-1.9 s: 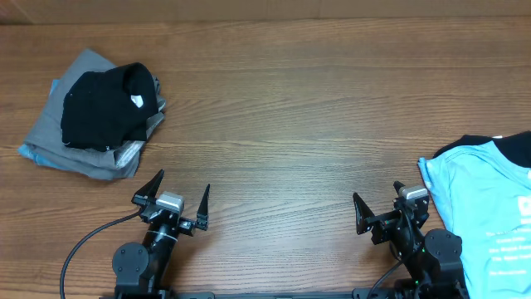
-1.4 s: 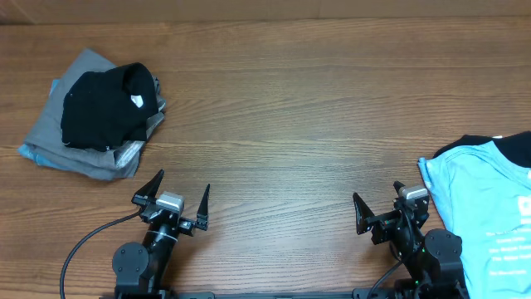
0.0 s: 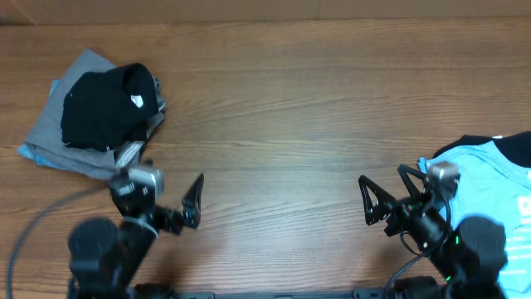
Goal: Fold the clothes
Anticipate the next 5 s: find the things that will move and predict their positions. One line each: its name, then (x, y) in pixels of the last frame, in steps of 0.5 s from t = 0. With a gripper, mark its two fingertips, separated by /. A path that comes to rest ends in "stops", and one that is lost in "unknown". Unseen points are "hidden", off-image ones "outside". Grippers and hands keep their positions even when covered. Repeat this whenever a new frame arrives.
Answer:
light blue t-shirt: (494, 224) (494, 224) (494, 224) (494, 224) (494, 224) (495, 223) (495, 222) (492, 222) (491, 223) (492, 223) (493, 205)
robot's left gripper: (152, 159)/(200, 172) (145, 115)/(195, 119) (178, 116)/(222, 125) (181, 110)/(225, 118) (181, 109)/(225, 117) (181, 108)/(225, 117) (181, 107)/(225, 116) (181, 105)/(225, 114) stops
robot's right gripper: (361, 178)/(398, 169) (356, 120)/(396, 131) (428, 131)/(454, 158) (437, 152)/(461, 177) (432, 158)/(451, 180) (447, 175)/(447, 175) (469, 146)/(470, 146) (466, 135)/(467, 136) (447, 158)/(460, 177) (442, 165)/(445, 169) (468, 137)/(468, 137)

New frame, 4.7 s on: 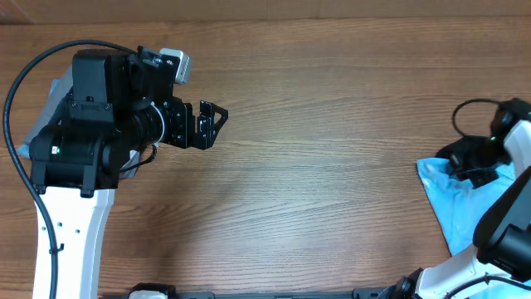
light blue t-shirt: (492, 223) (494, 193) (407, 176) (409, 152) (376, 142) (323, 166) (313, 184) (313, 184) (313, 184) (324, 179) (375, 155)
black garment: (496, 212) (484, 210) (431, 203) (421, 198) (415, 195) (421, 195) (426, 195) (426, 195) (427, 195) (439, 193) (480, 183)
robot's left gripper: (181, 102)/(225, 111) (181, 102)/(225, 111) (181, 102)/(225, 111) (181, 104)/(225, 113) (166, 97)/(211, 103) (144, 92)/(191, 95) (203, 110)/(240, 121) (238, 127)/(270, 137) stops
robot's right gripper: (451, 174)/(452, 175) (456, 102)/(456, 102) (332, 86)/(332, 86) (378, 7)/(379, 7) (310, 5)/(310, 5) (251, 70)/(268, 68) (449, 68)/(457, 75) (449, 99)/(476, 125) (443, 126)/(465, 140) (502, 113)/(502, 113) outside

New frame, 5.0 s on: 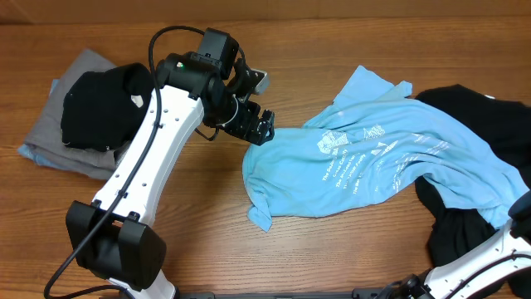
light blue t-shirt: (375, 155) (381, 157) (385, 159) (384, 157) (371, 151) (334, 153) (330, 156) (330, 156) (327, 154) (239, 128) (239, 130)
black garment: (480, 183) (483, 190) (485, 195) (485, 195) (485, 194) (481, 191) (481, 191) (481, 191) (481, 191) (477, 189) (477, 189)
robot's left gripper: (238, 123)/(272, 134) (256, 119)/(290, 132) (238, 137)/(273, 150) (214, 132)/(253, 142) (158, 91)/(204, 93) (141, 84)/(189, 84) (192, 89)/(235, 98) (220, 112)/(248, 116) (227, 99)/(227, 99) (164, 43)/(168, 43) (159, 52)/(191, 49)
robot's right gripper: outside (494, 62)/(505, 85) (337, 73)/(361, 83) (350, 97)/(350, 97) (325, 39)/(325, 39) (208, 49)/(239, 52) (357, 17)/(393, 32) (380, 47)/(418, 64) (393, 58)/(433, 76) (402, 104)/(422, 116) (451, 164)/(451, 164)

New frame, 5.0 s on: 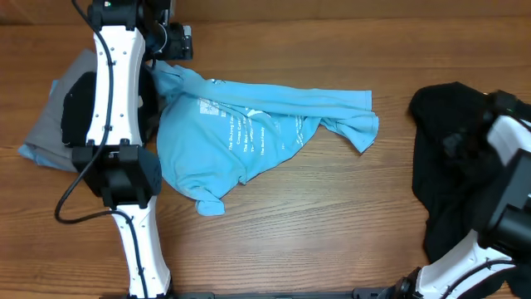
light blue t-shirt: (239, 130) (239, 130) (239, 130) (239, 130) (239, 130) (239, 125) (230, 127) (209, 140) (202, 145) (199, 146) (217, 155)
black garment: (477, 189) (490, 195) stops
robot's left gripper: (159, 52)/(191, 49) (143, 69)/(183, 65) (181, 84)/(214, 84) (191, 176)/(213, 176) (177, 209)/(209, 196) (188, 211)/(189, 211) (127, 167)/(127, 166) (109, 143)/(109, 143) (97, 131)/(98, 131) (96, 130)/(96, 130) (85, 121)/(85, 121)
robot's right gripper: (451, 164)/(451, 164) (505, 141)/(510, 152) (379, 117)/(398, 134) (389, 126)/(413, 144) (389, 131)/(415, 149) (389, 123)/(418, 143) (369, 151)/(393, 169) (327, 163)/(349, 173) (322, 141)/(345, 148) (316, 155)/(316, 155) (350, 140)/(350, 140)

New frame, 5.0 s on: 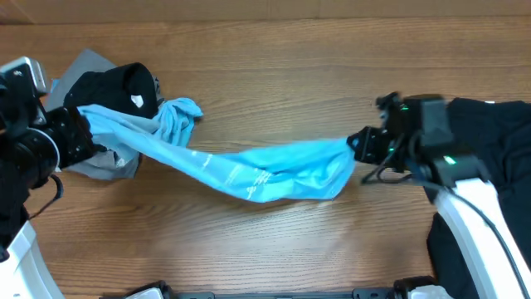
light blue t-shirt: (217, 155) (236, 148) (238, 149) (236, 159) (236, 159) (261, 172) (258, 172) (258, 171) (260, 170) (263, 171) (267, 171)
robot's left gripper: (85, 121)/(85, 121) (114, 99)/(114, 99) (130, 99)/(132, 98) (127, 100)/(133, 98) (127, 102)/(135, 101) (125, 104)/(137, 102) (125, 115)/(140, 111) (152, 138)/(167, 136) (172, 175)/(192, 171) (185, 188)/(192, 186) (187, 186)/(190, 186)
robot's right gripper: (350, 140)/(350, 140) (354, 110)/(378, 120) (325, 166)/(337, 173) (315, 179)/(319, 182) (318, 183)/(318, 183) (363, 167)/(376, 177) (349, 185)/(368, 198) (355, 206)/(355, 206) (368, 183)/(369, 183) (351, 155)/(356, 158) (360, 161)/(370, 169)

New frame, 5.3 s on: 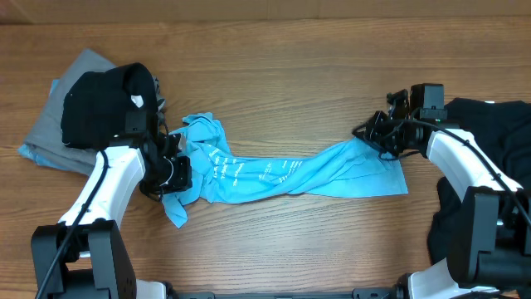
robot's left gripper: (187, 185)/(190, 185) (186, 186)/(191, 185) (185, 185)/(192, 184) (185, 186)/(192, 185) (185, 187)/(192, 185) (178, 189)/(201, 184) (179, 178)/(206, 173) (187, 202)/(209, 198) (186, 212)/(186, 212) (170, 156)/(176, 156) (181, 178)/(193, 176)
robot's right gripper: (354, 133)/(358, 135) (371, 159)/(375, 164) (358, 157)/(366, 163) (360, 155)/(364, 158) (362, 161)/(362, 161) (395, 158)/(395, 158) (411, 169)/(411, 169) stops

